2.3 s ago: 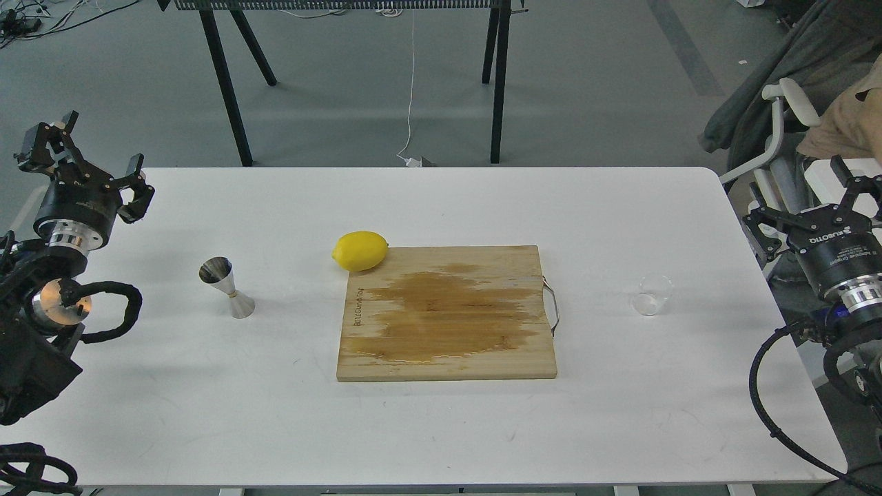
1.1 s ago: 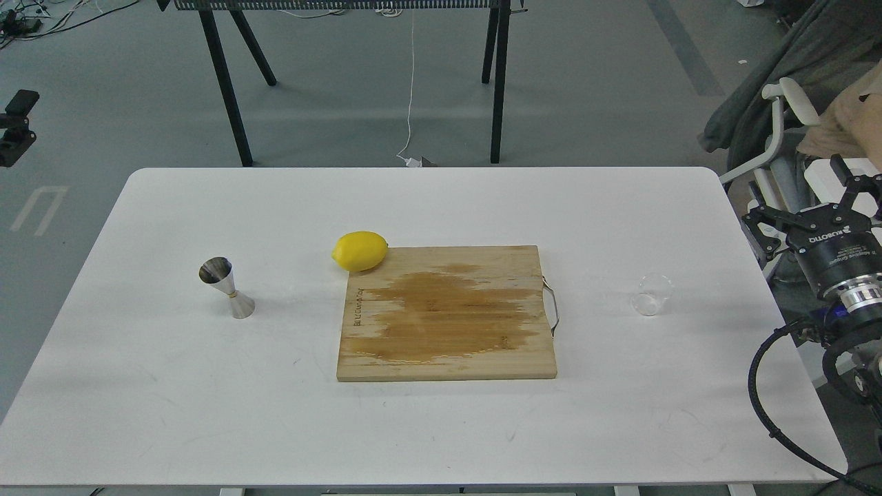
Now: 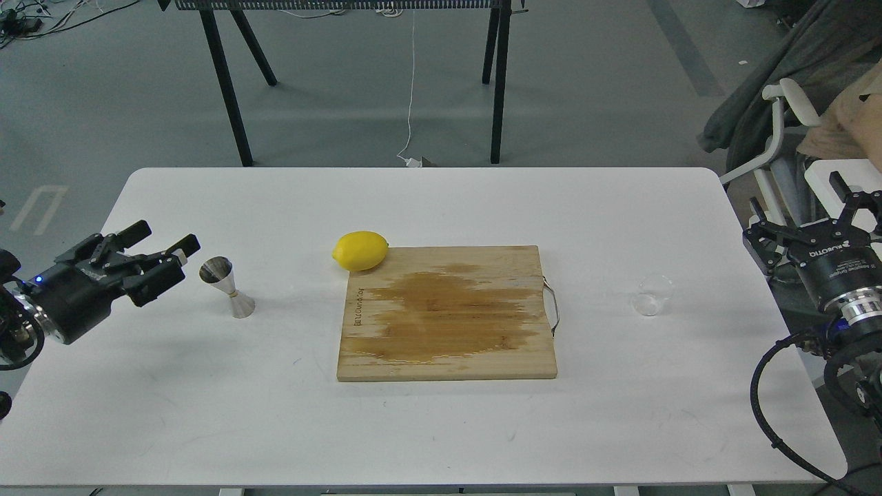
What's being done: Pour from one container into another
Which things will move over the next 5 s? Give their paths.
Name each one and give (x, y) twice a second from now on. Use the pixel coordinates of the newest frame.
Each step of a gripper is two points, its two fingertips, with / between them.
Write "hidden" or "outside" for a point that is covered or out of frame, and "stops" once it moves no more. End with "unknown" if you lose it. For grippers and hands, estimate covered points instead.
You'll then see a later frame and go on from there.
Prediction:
steel jigger: (227, 287) (227, 287) (227, 287) (227, 287) (227, 287) (227, 287) (227, 287) (237, 251) (252, 201) (266, 152) (418, 202)
robot's left gripper: (195, 241)/(150, 226) (209, 284)/(165, 275) (227, 306)/(185, 302) (240, 300)/(198, 300) (263, 296)/(222, 295) (262, 284)/(220, 284) (265, 280)/(234, 280) (257, 280)/(242, 280) (246, 270)/(243, 270) (288, 144)/(284, 143) (476, 203)/(472, 201)

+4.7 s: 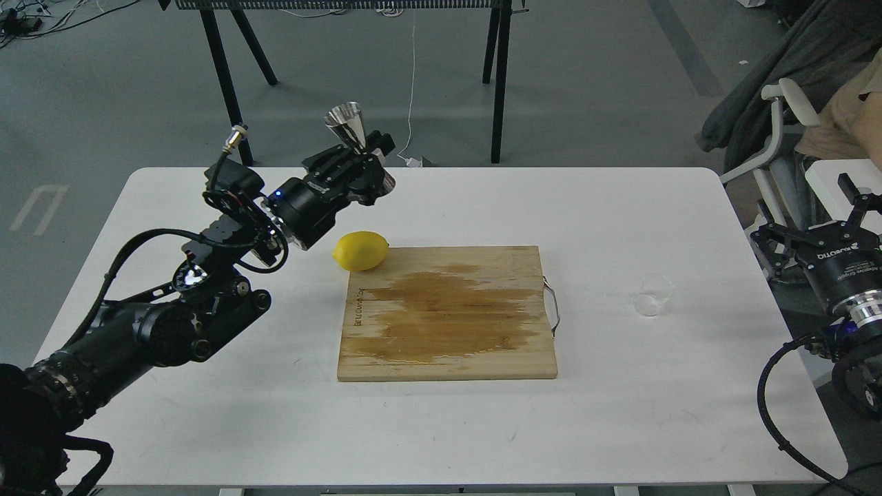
steel jigger: (361, 147) (474, 256) (443, 274) (442, 277) (437, 288) (425, 290) (426, 295) (429, 302) (434, 306) stops
robot's left gripper: (393, 141)/(389, 140) (502, 248)/(499, 247) (467, 267)/(463, 265) (469, 272)/(463, 269) (464, 285)/(456, 281) (451, 284)/(442, 280) (454, 285)/(439, 278) (462, 296)/(428, 279) (468, 303)/(432, 285) (466, 311)/(430, 294) (465, 319)/(429, 301)

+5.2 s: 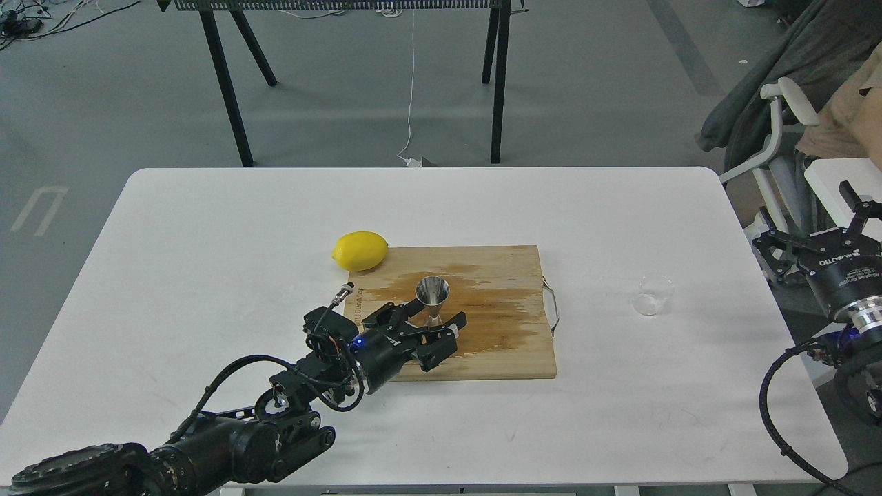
robot's left gripper: (464, 318)/(428, 301) (447, 314)/(412, 296) (444, 323)/(410, 305) (380, 316)/(351, 312) (230, 169)/(238, 211) (53, 140)/(97, 187) (72, 149)/(117, 195) (84, 157)/(127, 202) (85, 161)/(127, 206) stops
robot's right gripper: (845, 183)/(770, 205) (845, 183)/(769, 204) (845, 184)/(769, 206) (842, 183)/(766, 205) (818, 188)/(746, 211) (785, 183)/(715, 205) (760, 200)/(695, 213) (733, 252)/(675, 259) (723, 251)/(666, 257) (697, 280)/(643, 285) (690, 287)/(638, 292)

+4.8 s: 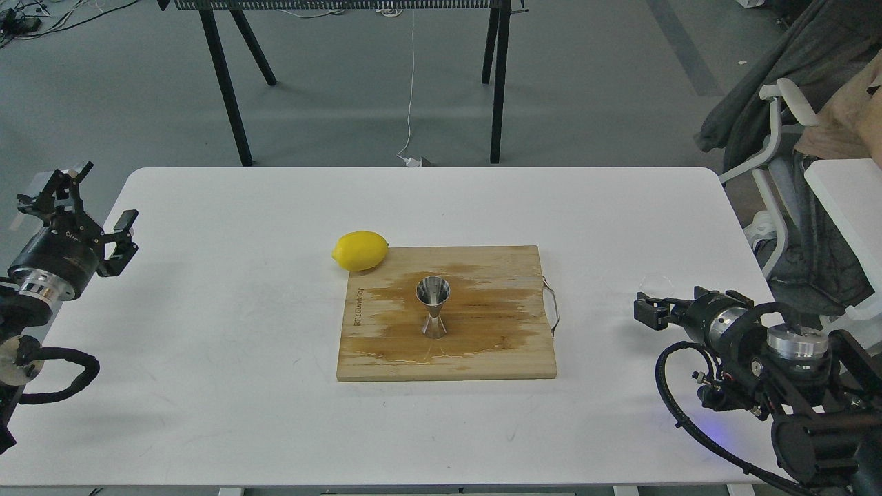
small clear glass beaker: (652, 295) (652, 295) (652, 295) (652, 295) (652, 295) (649, 294) (646, 294) (642, 290) (634, 233) (558, 198) (472, 221)
robot's right gripper: (696, 288)/(643, 293) (685, 290)/(634, 294) (677, 288)/(630, 292) (671, 285)/(627, 290) (666, 285)/(630, 289) (663, 286)/(633, 289) (652, 294)/(628, 297) (649, 287)/(626, 291) (640, 215)/(616, 224) (552, 175)/(533, 197) (471, 197)/(462, 223)

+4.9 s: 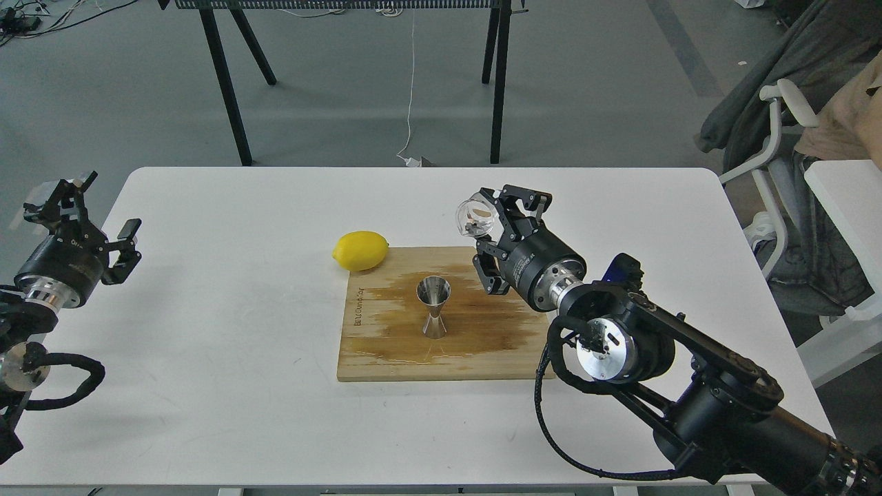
small clear glass beaker: (477, 218) (456, 232) (442, 243) (439, 249) (436, 255) (434, 260) (430, 257) stops
robot's right gripper: (480, 193)/(469, 218) (447, 207)/(443, 232) (437, 221)/(439, 244) (432, 226)/(437, 247) (430, 235)/(437, 254) (429, 241)/(438, 259) (425, 236)/(435, 253) (419, 238)/(430, 254) stops

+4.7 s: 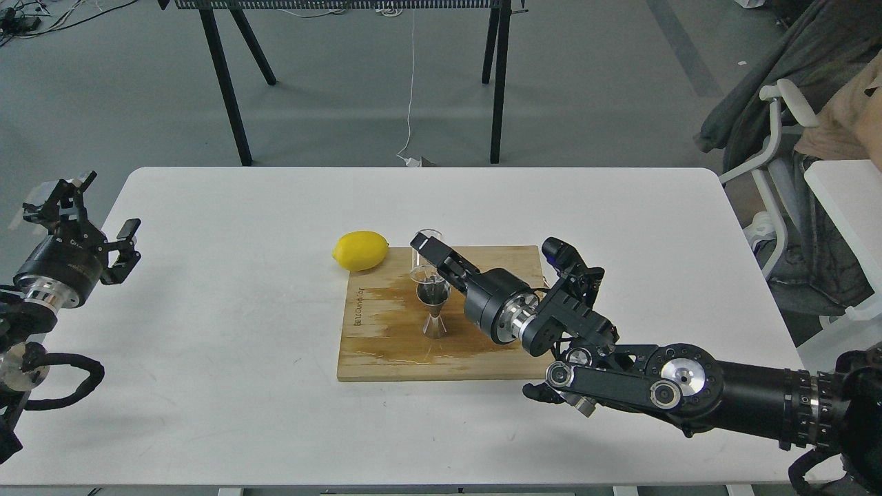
small clear glass beaker: (427, 256) (430, 251) (443, 230) (529, 180) (633, 205) (664, 263) (663, 279) (653, 291) stops
robot's right gripper: (416, 241)/(430, 255) (415, 241)/(429, 254) (429, 215)/(440, 232) (542, 133)/(526, 158) (672, 213)/(647, 218) (682, 275)/(659, 275) (680, 281)/(656, 282) (664, 286)/(637, 288) (668, 285)/(634, 288) (675, 279)/(625, 283) (681, 256)/(629, 261)

